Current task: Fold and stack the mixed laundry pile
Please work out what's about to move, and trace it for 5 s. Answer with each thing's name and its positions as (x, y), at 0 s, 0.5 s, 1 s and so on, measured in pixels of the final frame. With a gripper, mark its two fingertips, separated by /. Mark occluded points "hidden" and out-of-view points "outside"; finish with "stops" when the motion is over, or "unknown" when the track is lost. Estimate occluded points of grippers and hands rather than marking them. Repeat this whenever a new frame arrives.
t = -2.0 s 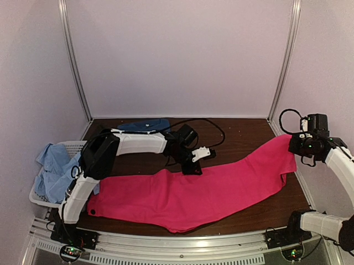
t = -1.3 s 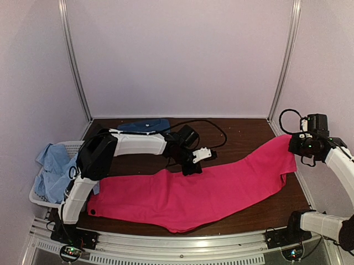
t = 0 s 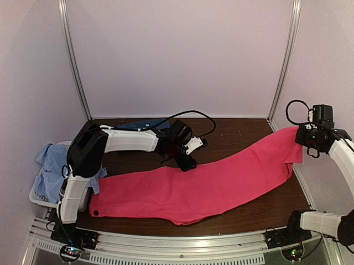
pink trousers: (199, 185) (223, 185) (202, 190) (204, 184) (204, 180) (198, 180) (193, 180) (188, 182) (189, 180) (189, 178) (188, 182)
left gripper: (191, 169)/(196, 166) (167, 177)/(176, 168) (152, 174)/(160, 166) (147, 171)/(155, 162) (138, 162)/(144, 154) (122, 150)/(125, 141) (116, 147)/(117, 138) stops
right gripper: (296, 141)/(296, 137) (305, 134)/(306, 130) (230, 158)/(231, 155) (223, 161)/(224, 158) (209, 159)/(210, 156) (177, 154)/(178, 152) (155, 153)/(156, 151) (145, 156)/(145, 154) (148, 154)/(149, 151) (150, 147)/(151, 145) (141, 160)/(142, 158)

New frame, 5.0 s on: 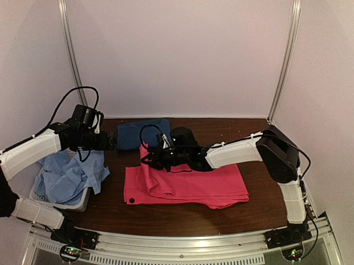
pink trousers: (188, 182) (186, 181) (186, 181) (186, 181) (181, 181) (181, 181) (181, 181) (181, 181) (189, 178) (205, 171) (205, 167)
left gripper: (114, 149)/(115, 139) (119, 151)/(121, 142) (141, 165)/(149, 159) (144, 191)/(152, 186) (144, 187)/(151, 182) (156, 181)/(163, 175) (151, 189)/(156, 182) (144, 189)/(150, 182) (146, 187)/(151, 181) (152, 182)/(156, 177) (157, 178)/(161, 174)
right gripper: (141, 161)/(141, 159) (143, 161)/(143, 158) (191, 149)/(186, 142) (216, 183)/(212, 177) (221, 180)/(220, 176) (220, 205)/(217, 199) (239, 182)/(236, 176) (231, 181)/(228, 177) (235, 173)/(234, 170) (239, 154)/(240, 151) (224, 144)/(224, 141)

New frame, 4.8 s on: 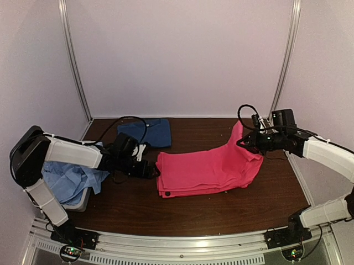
pink trousers: (210, 167) (195, 167) (185, 172) (181, 173) (179, 172) (179, 172) (178, 175) (181, 178) (185, 179) (191, 175) (192, 175)
left gripper: (157, 177)/(160, 173) (158, 179)/(161, 175) (158, 179)/(161, 176) (157, 179)/(160, 176) (145, 175)/(147, 169) (158, 177)/(163, 170) (168, 189)/(175, 183) (160, 175)/(167, 168) (163, 195)/(169, 190) (165, 179)/(168, 175) (152, 164)/(156, 158)
right gripper: (236, 144)/(237, 141) (198, 145)/(198, 142) (168, 162)/(168, 159) (155, 168)/(156, 165) (149, 149)/(150, 145) (166, 144)/(165, 140) (187, 163)/(186, 160) (196, 176)/(194, 173) (198, 173)/(196, 170) (210, 180)/(208, 176) (191, 174)/(188, 169)

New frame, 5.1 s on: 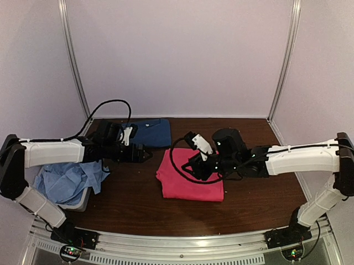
pink trousers: (192, 175) (192, 175) (192, 172) (196, 171) (196, 171) (198, 171) (199, 160) (193, 138) (176, 123) (161, 122) (153, 122)
left gripper: (148, 160)/(152, 154) (139, 164)/(143, 159) (140, 164)/(145, 159) (149, 166)/(154, 161) (167, 169)/(171, 163) (178, 171)/(181, 165) (185, 162)/(187, 158) (183, 142)/(185, 138) (169, 125)/(171, 121) (152, 123)/(155, 119) (144, 122)/(146, 119)
right gripper: (185, 172)/(181, 166) (172, 202)/(166, 196) (173, 200)/(168, 194) (182, 198)/(177, 192) (184, 198)/(179, 192) (184, 198)/(179, 192) (198, 194)/(190, 186) (218, 187)/(208, 170) (221, 189)/(210, 170) (218, 192)/(207, 173) (215, 192)/(203, 175)

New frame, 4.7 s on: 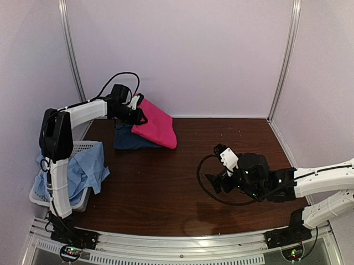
pink trousers: (154, 123) (152, 122) (149, 121) (144, 125) (139, 127) (132, 127) stops
folded dark blue shirt: (142, 134) (141, 131) (140, 130) (139, 129) stops
left gripper: (145, 124)/(148, 120) (143, 120)/(145, 118) (140, 118)/(142, 115) (132, 126)/(135, 123) (125, 129)/(128, 125) (118, 131)/(120, 126) (129, 131)/(132, 123) (139, 130)/(143, 119) (146, 125)/(146, 114) (140, 121)/(140, 109) (128, 121)/(128, 109)
right gripper: (217, 193)/(205, 175) (214, 192)/(201, 174) (213, 192)/(200, 174) (212, 192)/(199, 175) (211, 192)/(198, 175) (211, 193)/(197, 176) (211, 192)/(197, 174) (211, 191)/(197, 174) (211, 190)/(198, 173) (212, 188)/(199, 170) (216, 183)/(205, 166)

